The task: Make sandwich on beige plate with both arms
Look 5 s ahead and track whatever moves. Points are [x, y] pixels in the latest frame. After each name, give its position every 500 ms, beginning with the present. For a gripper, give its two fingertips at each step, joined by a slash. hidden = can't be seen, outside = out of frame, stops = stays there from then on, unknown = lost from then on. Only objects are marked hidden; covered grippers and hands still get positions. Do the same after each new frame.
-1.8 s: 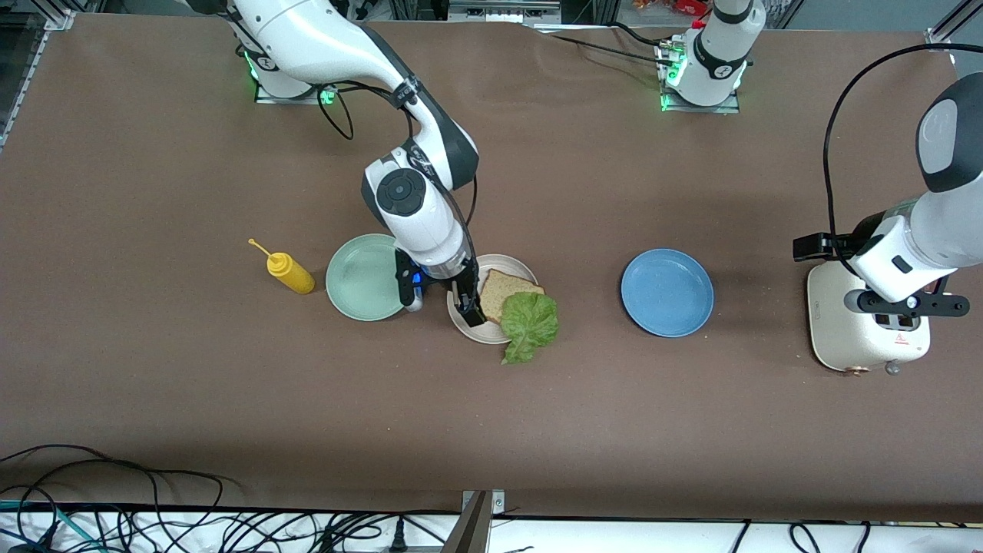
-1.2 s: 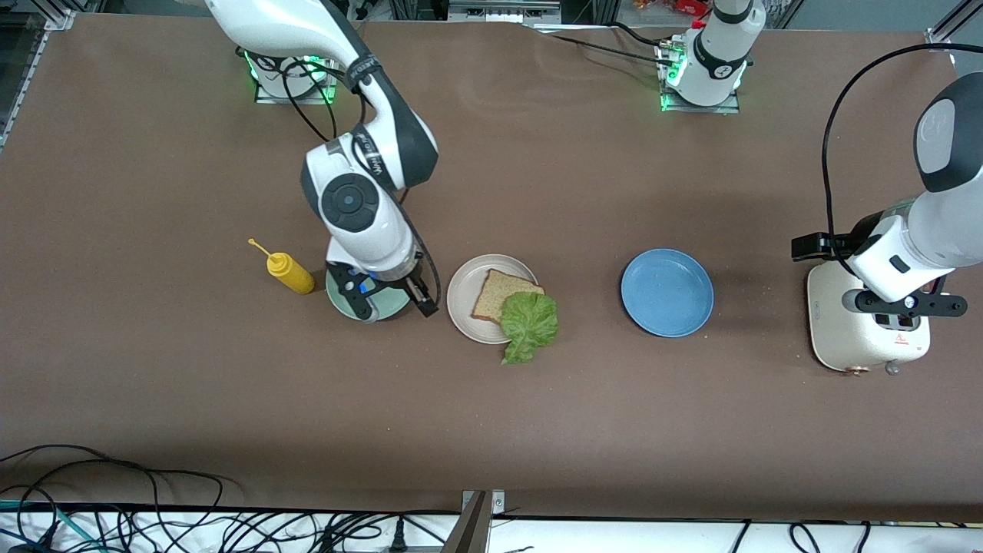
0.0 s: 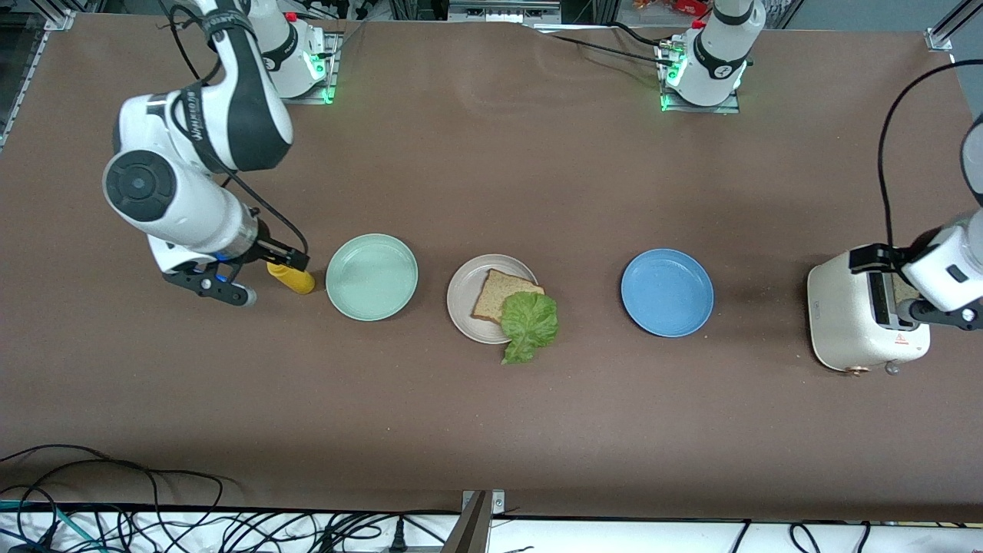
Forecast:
robot's left gripper: [855, 267]/[918, 275] [895, 281]/[955, 292] [902, 283]/[957, 295] [900, 278]/[950, 288] [914, 281]/[924, 283] [921, 284]/[926, 285] [920, 285]/[926, 286] [919, 285]/[924, 286] stops
robot's right gripper: [251, 248]/[296, 264] [194, 238]/[242, 241] [185, 243]/[230, 238] [165, 251]/[207, 236] [173, 266]/[205, 238] [208, 279]/[227, 242] [232, 299]/[247, 260] [260, 299]/[271, 261] [286, 291]/[294, 255] [303, 284]/[306, 267] [302, 295]/[304, 285]

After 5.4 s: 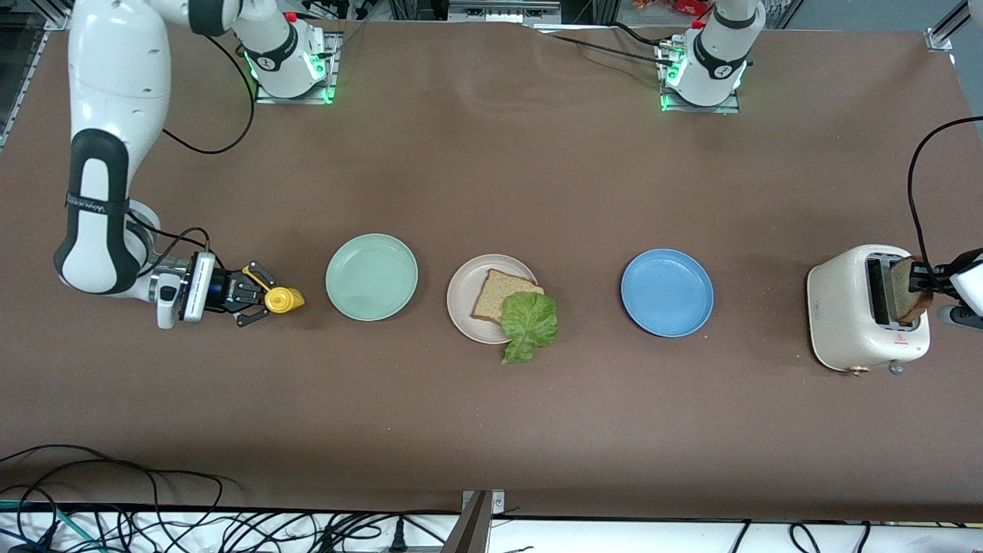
yellow mustard bottle: [281, 298] [306, 299] [317, 293] [328, 289] [357, 282] [383, 278] [381, 282] [380, 286] [350, 307] [298, 328] [269, 326]
robot's right gripper: [296, 303]/[297, 299] [312, 302]/[314, 298] [313, 292]/[315, 288] [321, 286]/[323, 281] [360, 290]/[362, 286] [388, 281]/[389, 277] [394, 282]/[394, 278] [384, 286]/[385, 282] [344, 309]/[346, 304] [279, 325]/[282, 320] [255, 336]/[258, 331]

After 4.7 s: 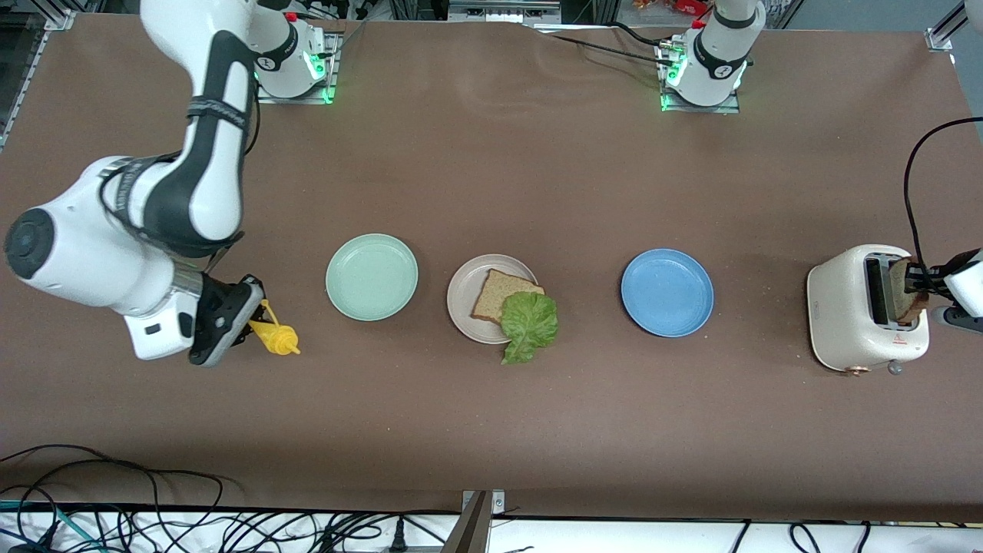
yellow mustard bottle: [272, 335] [266, 320] [261, 305] [259, 285] [264, 272] [272, 271] [279, 270] stops
toasted bread slice: [908, 290] [904, 290] [899, 290] [900, 292] [887, 293] [853, 291] [819, 289] [739, 276] [656, 262] [581, 264] [517, 273]
robot's left gripper: [907, 287]/[912, 289] [900, 288]/[905, 290] [900, 288]/[905, 290] [897, 289]/[902, 291] [908, 292]/[913, 294] [894, 290]/[900, 292] [834, 280]/[839, 282] [778, 273]/[782, 275] [672, 259]/[675, 261] [579, 247]/[582, 247] [527, 275]/[530, 274]
robot's right gripper: [266, 329]/[269, 325] [255, 334]/[258, 330] [270, 321]/[272, 316] [272, 291]/[273, 287] [289, 274]/[290, 270] [294, 272]/[295, 268] [295, 277]/[297, 270] [277, 294]/[288, 263] [210, 302]/[223, 261] [167, 310]/[178, 266] [159, 317]/[175, 272]

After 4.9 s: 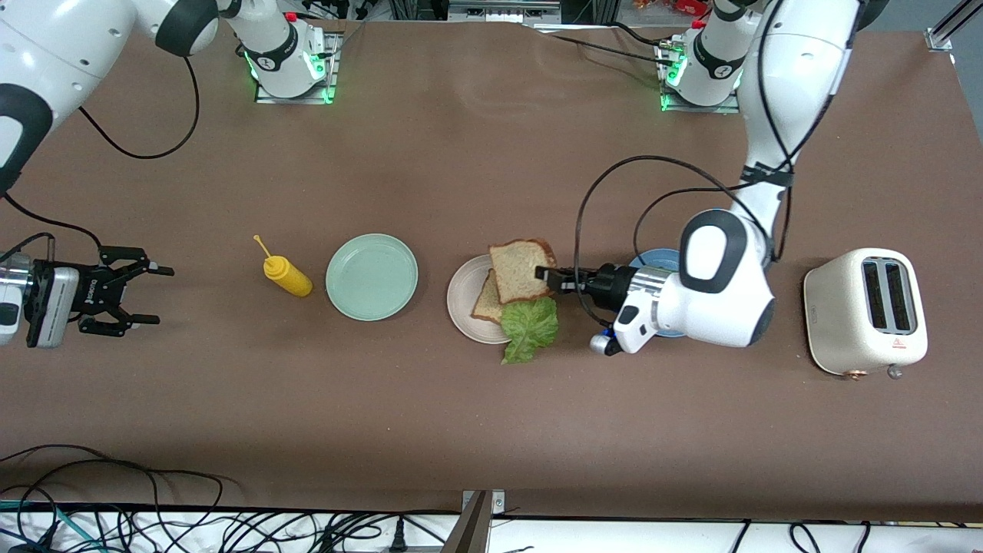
toasted bread slice: [522, 270] [500, 285] [498, 291] [492, 300] stops
robot's left gripper: [536, 270]/[539, 270] [511, 283]/[514, 283] [509, 287]/[511, 287] [503, 293]/[510, 293] [499, 296]/[526, 299] [509, 305]/[538, 308] [546, 321]/[579, 326] [592, 321]/[630, 328] [650, 311]/[694, 318] [710, 308]/[759, 314] [767, 291]/[822, 297]
robot's right gripper: [160, 317]/[174, 273] [145, 298]/[173, 257] [139, 283]/[177, 248] [93, 257]/[146, 234] [94, 202]/[150, 199] [75, 186]/[131, 186] [62, 193]/[123, 195] stops

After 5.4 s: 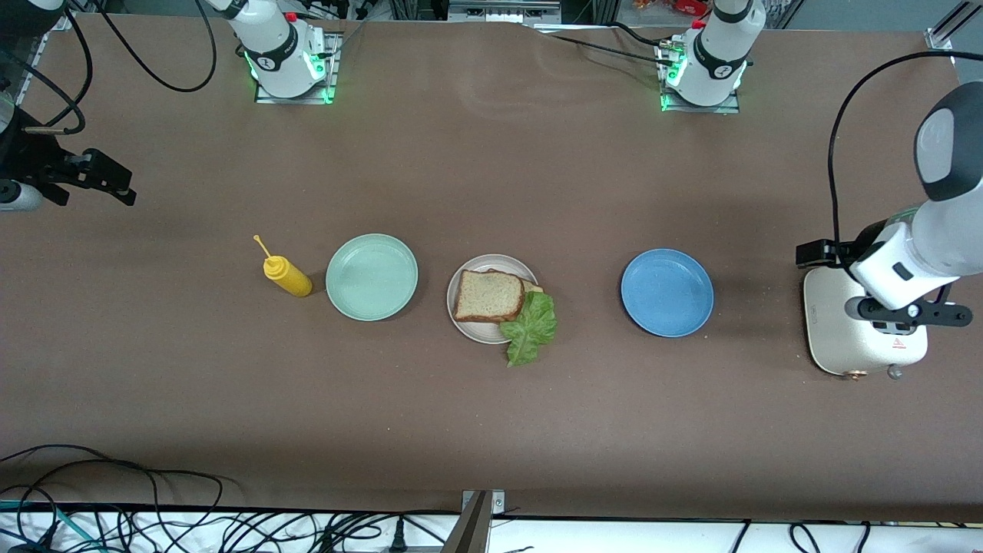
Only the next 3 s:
robot's left gripper: [801, 262]/[860, 266] [821, 249]/[884, 253] [821, 219]/[882, 224] [829, 198]/[893, 203] stops

